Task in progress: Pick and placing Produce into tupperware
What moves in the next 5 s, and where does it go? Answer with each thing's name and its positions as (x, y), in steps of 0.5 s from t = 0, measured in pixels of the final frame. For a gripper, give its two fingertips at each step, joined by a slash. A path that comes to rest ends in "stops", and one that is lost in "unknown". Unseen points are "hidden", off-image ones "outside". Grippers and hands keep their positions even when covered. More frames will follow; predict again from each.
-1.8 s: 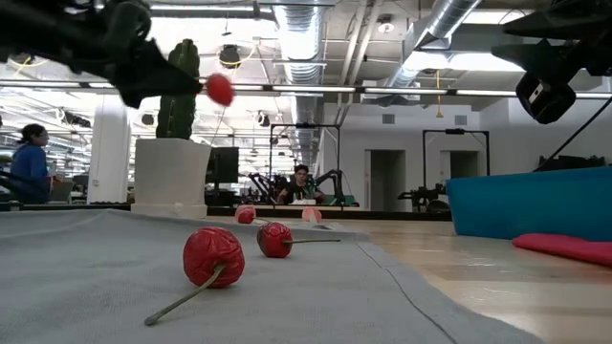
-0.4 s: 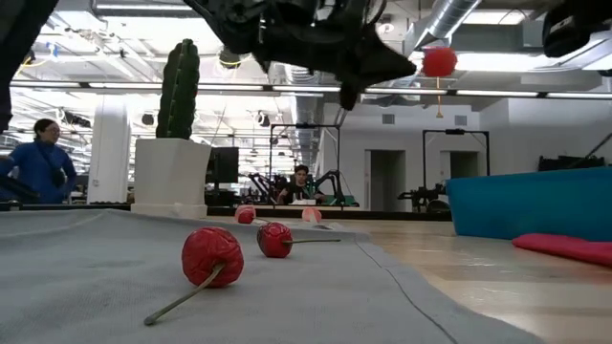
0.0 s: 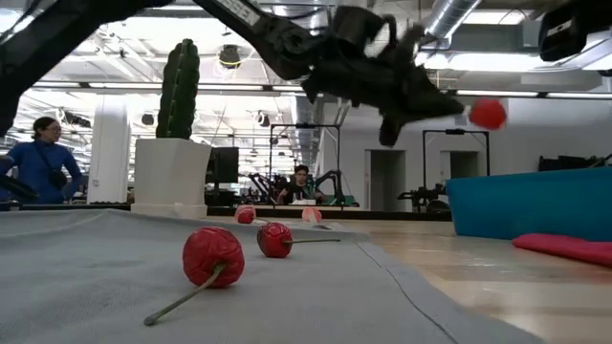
bright red cherry: (487, 114) (483, 157) hidden hidden hidden hidden hidden hidden hidden hidden hidden
robot's left gripper: (463, 106)/(463, 106) (459, 146)/(459, 146) (460, 146)/(469, 131) outside outside outside (195, 1)/outside (166, 3)/outside (160, 17)/outside (173, 27)/(156, 12) (173, 28)/(156, 11)
robot's right gripper: outside outside outside outside outside/(549, 6) (517, 37)/(501, 54) (419, 46)/(414, 59) (333, 26)/(332, 40) (313, 45)/(313, 59) (355, 94)/(357, 115) (309, 192)/(319, 205)

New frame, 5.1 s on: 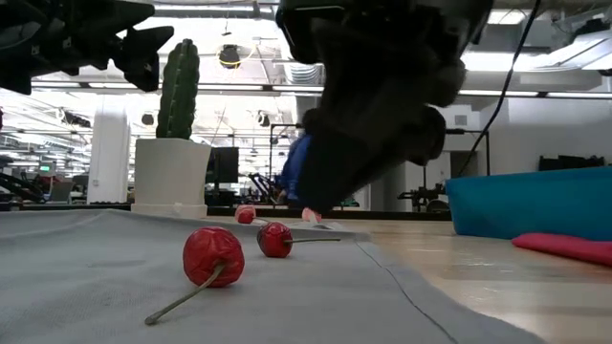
dark red cherry: (275, 240) (275, 240) (275, 240) (278, 240) (279, 240) (280, 240) (283, 229) (276, 175) (269, 120) hidden (385, 1)
robot's left gripper: (173, 28)/(156, 11) (173, 28)/(156, 10) (173, 28)/(156, 10) (173, 27)/(156, 10) (173, 28)/(156, 10) (173, 28)/(156, 10) (173, 28)/(156, 9) (173, 27)/(156, 9) (173, 28)/(156, 11) (169, 17)/outside (167, 14)/outside
robot's right gripper: (303, 194)/(314, 206) (321, 209)/(332, 217) (327, 215)/(338, 223) (325, 256)/(337, 260) (320, 251)/(332, 256) (311, 234)/(320, 239) (319, 238)/(321, 239) (308, 225)/(308, 225) (304, 151)/(304, 152) (315, 11)/(315, 11) outside

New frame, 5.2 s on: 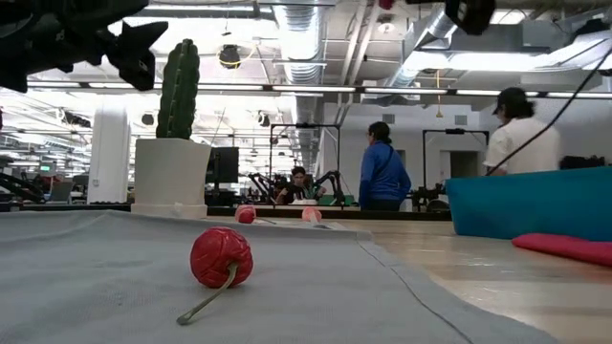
dark red cherry: (385, 1) (436, 16) (455, 54) (458, 63) (479, 94) hidden hidden hidden hidden hidden hidden
robot's left gripper: (168, 23)/(150, 4) (170, 32)/(154, 13) (184, 54)/(178, 36) (185, 52)/(178, 34) (185, 49)/(178, 33) (185, 51)/(179, 35) (185, 52)/(180, 35) (185, 51)/(180, 35) (186, 53)/(181, 37) (186, 56)/(181, 41) (186, 58)/(181, 42)
robot's right gripper: outside (461, 7)/(461, 7) (473, 52)/(473, 52) (476, 54)/(476, 54) (492, 95)/(492, 95) (529, 146)/(529, 146) (528, 156)/(531, 160) (472, 67)/(473, 90) (399, 6)/(397, 29) (321, 67)/(324, 76) (311, 127)/(315, 129)

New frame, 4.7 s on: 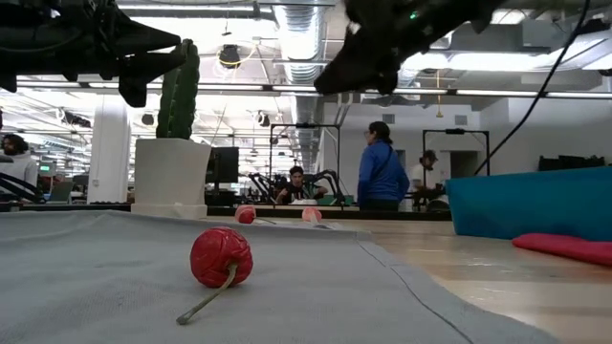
dark red cherry: (246, 216) (246, 216) (246, 216) (246, 216) (246, 216) (241, 216) (240, 216) (244, 161) (275, 70) hidden hidden
robot's right gripper: (314, 87)/(317, 93) (304, 150)/(307, 152) (285, 176)/(285, 176) (264, 160)/(266, 162) (264, 201)/(266, 201) (250, 224)/(253, 223) (253, 222)/(253, 222) (257, 166)/(257, 166) (289, 76)/(289, 76) outside outside

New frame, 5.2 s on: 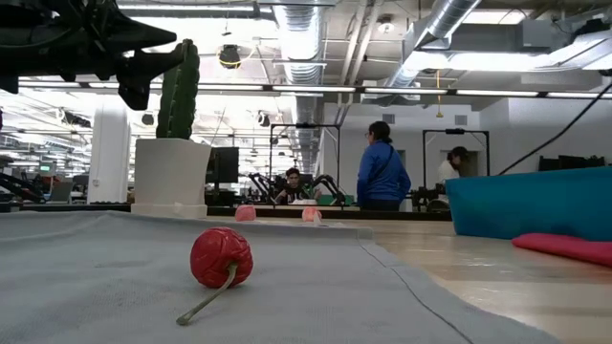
dark red cherry: hidden hidden hidden hidden (491, 45) (484, 26) (473, 20) hidden hidden (450, 79) hidden
robot's left gripper: (184, 56)/(177, 39) (185, 59)/(179, 42) (186, 60)/(180, 44) (186, 62)/(182, 46) (186, 62)/(182, 46) (187, 65)/(183, 50) (187, 71)/(183, 57) (187, 71)/(183, 56) (187, 62)/(185, 47) (187, 62)/(185, 48) (187, 67)/(185, 53)
robot's right gripper: outside outside outside outside (500, 41)/(500, 41) (490, 37)/(490, 37) (485, 30)/(485, 30) outside outside (470, 13)/(470, 13) (511, 142)/(511, 142)

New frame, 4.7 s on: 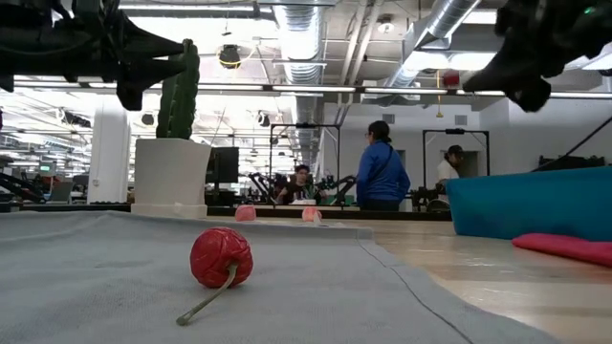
robot's left gripper: (187, 65)/(185, 51) (187, 67)/(185, 53) (187, 67)/(185, 53) (187, 68)/(185, 53) (187, 69)/(183, 54) (177, 78)/(169, 58) (147, 48)/(136, 18) (35, 35)/outside outside outside outside
robot's right gripper: (465, 87)/(465, 87) (537, 164)/(537, 164) (562, 195)/(565, 197) (512, 154)/(519, 162) (433, 21)/(430, 43) (378, 81)/(380, 91) (369, 93)/(372, 101) (373, 89)/(375, 99) stops

